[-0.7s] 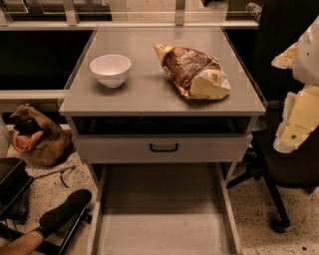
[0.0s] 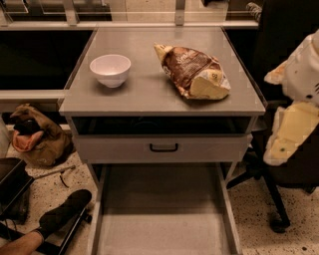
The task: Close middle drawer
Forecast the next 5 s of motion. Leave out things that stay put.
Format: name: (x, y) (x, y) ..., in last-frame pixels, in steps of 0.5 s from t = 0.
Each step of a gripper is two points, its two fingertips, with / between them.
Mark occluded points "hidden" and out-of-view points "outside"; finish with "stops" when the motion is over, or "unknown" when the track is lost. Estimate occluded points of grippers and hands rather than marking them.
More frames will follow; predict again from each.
robot gripper: (265, 79)/(270, 162) (252, 108)/(258, 188) (240, 136)/(246, 214) (238, 166)/(242, 234) (238, 201)/(246, 253) (234, 216)/(241, 253) (229, 232)/(236, 253) (222, 243)/(230, 253) (215, 253)/(224, 253) outside outside

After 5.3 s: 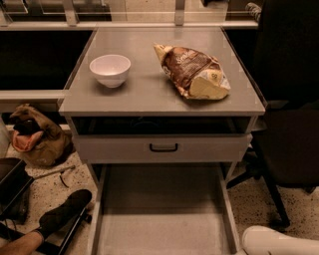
grey drawer with black handle: (163, 211) (163, 206) (163, 197) (163, 188) (163, 186) (163, 186) (163, 175) (162, 164) (162, 164) (162, 156) (162, 153)
robot gripper: outside outside outside (192, 244)/(200, 253) (194, 239)/(199, 253) (197, 229)/(199, 253) (198, 218)/(199, 253) (195, 207)/(196, 253) (189, 199)/(188, 251) (188, 189)/(187, 239) (186, 185)/(185, 232)

